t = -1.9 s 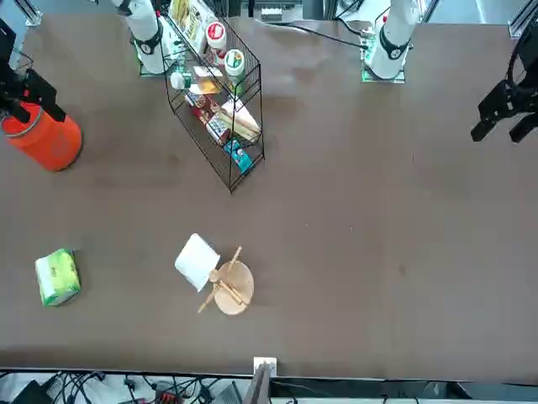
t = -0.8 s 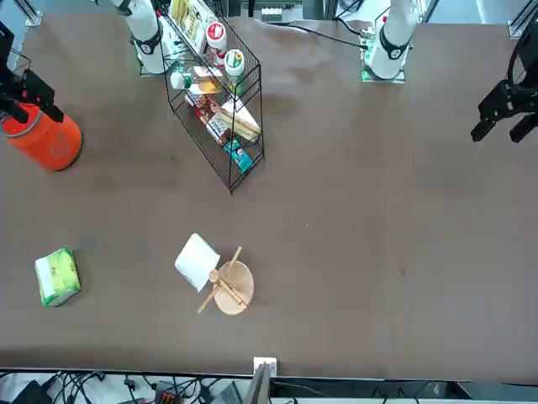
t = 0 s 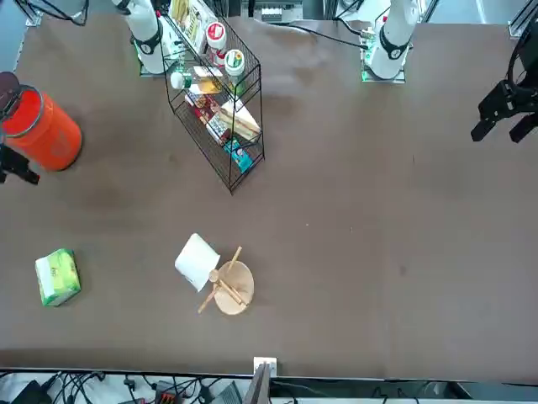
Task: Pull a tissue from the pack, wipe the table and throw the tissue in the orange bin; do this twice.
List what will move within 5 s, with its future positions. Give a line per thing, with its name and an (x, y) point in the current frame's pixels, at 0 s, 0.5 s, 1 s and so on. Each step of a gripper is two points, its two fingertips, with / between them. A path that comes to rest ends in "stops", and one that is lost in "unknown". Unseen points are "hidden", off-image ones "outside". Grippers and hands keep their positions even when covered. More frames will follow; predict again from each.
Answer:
left gripper: (36, 181)/(2, 179) (31, 227)/(0, 226) (34, 249)/(4, 254) (40, 265)/(10, 274) (46, 272)/(19, 280) (50, 273)/(25, 281) (51, 274)/(27, 282) (51, 276)/(28, 283) (51, 277)/(32, 283) (54, 279)/(41, 283) (55, 281)/(50, 283)

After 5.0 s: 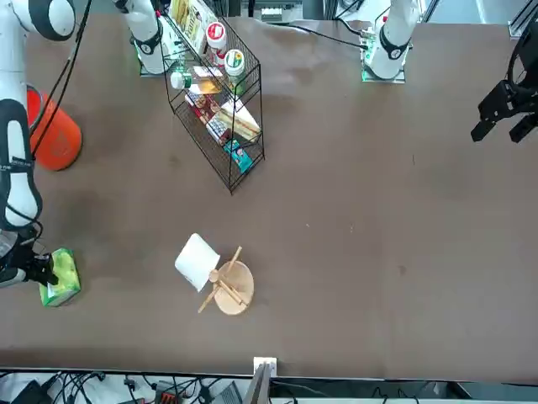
white tissue: (48, 277) (44, 275) (34, 263) (64, 226) (100, 190) (132, 163) (152, 155) (161, 155) (165, 155) (168, 156) (171, 158)
left gripper: (55, 281)/(50, 283) (48, 277)/(45, 279) (32, 252)/(29, 255) (66, 219)/(64, 222) (103, 188)/(101, 191) (135, 164)/(134, 167) (154, 157)/(153, 160) (164, 154)/(162, 157) (170, 154)/(168, 157) (176, 155)/(174, 158) (179, 155)/(178, 159)

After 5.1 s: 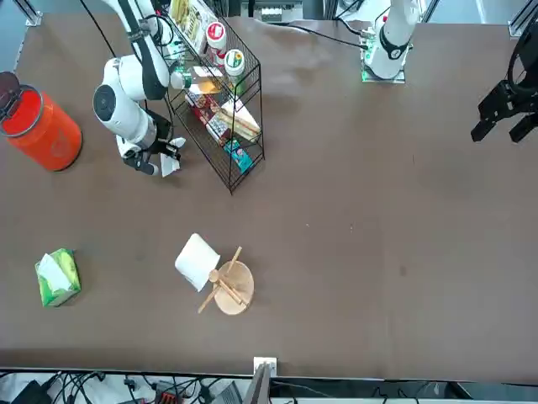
white tissue: (171, 158) (173, 158) (174, 158) (174, 157) (171, 158) (166, 158) (163, 157) (163, 155) (164, 148) (167, 144) (171, 146)
left gripper: (180, 156)/(178, 159) (181, 154)/(180, 158) (183, 153)/(181, 157) (184, 153)/(182, 156) (181, 154)/(179, 157) (173, 157)/(171, 160) (169, 157)/(167, 160) (169, 153)/(167, 157) (169, 149)/(167, 153) (172, 148)/(170, 153) (176, 152)/(173, 157)

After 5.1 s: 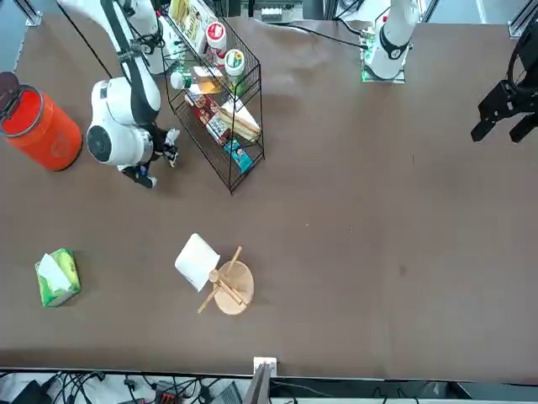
white tissue: (171, 146) (171, 151) (171, 152) (171, 153) (169, 153) (167, 153) (163, 153) (154, 154) (142, 157) (120, 135) (71, 129)
left gripper: (177, 152)/(174, 157) (177, 157)/(174, 162) (175, 161)/(172, 165) (173, 162)/(171, 167) (170, 162)/(167, 167) (166, 162)/(163, 167) (158, 161)/(156, 166) (146, 159)/(144, 163) (135, 151)/(133, 156) (109, 137)/(107, 142) (64, 126)/(61, 131)

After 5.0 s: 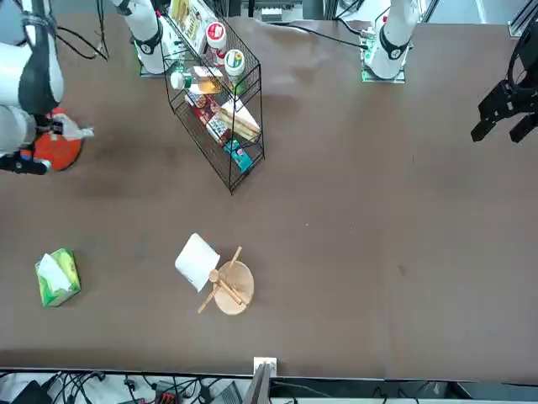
white tissue: (71, 129) (31, 118) (20, 105) (23, 113) hidden hidden hidden hidden hidden hidden hidden
left gripper: (64, 126)/(61, 131) (22, 113)/(20, 119) (10, 107)/(6, 116) (15, 108)/(8, 124) (16, 112)/(7, 132) (17, 120)/(8, 138) (18, 139)/(13, 155) (24, 189)/(24, 200) (45, 219)/(38, 237) (62, 243)/(50, 265) (65, 252)/(54, 270)

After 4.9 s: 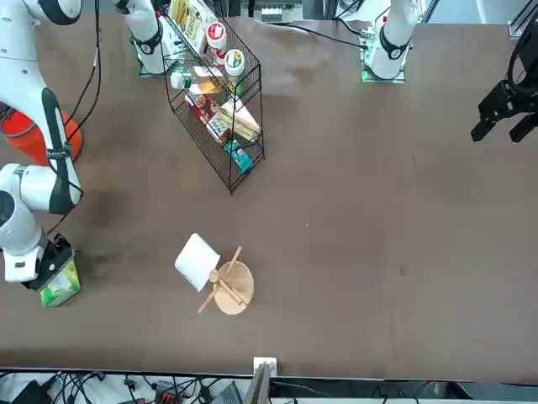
white tissue: (53, 273) (54, 274) (50, 277) (44, 273) (50, 252) (95, 209) (129, 176) (149, 164) (163, 160) (171, 163) (169, 163)
left gripper: (66, 251)/(54, 271) (62, 258)/(56, 268) (55, 261)/(51, 265) (41, 252)/(39, 256) (53, 231)/(50, 235) (97, 200)/(95, 204) (127, 170)/(125, 174) (149, 158)/(148, 162) (168, 155)/(166, 158) (181, 158)/(178, 162) (177, 161)/(175, 164)

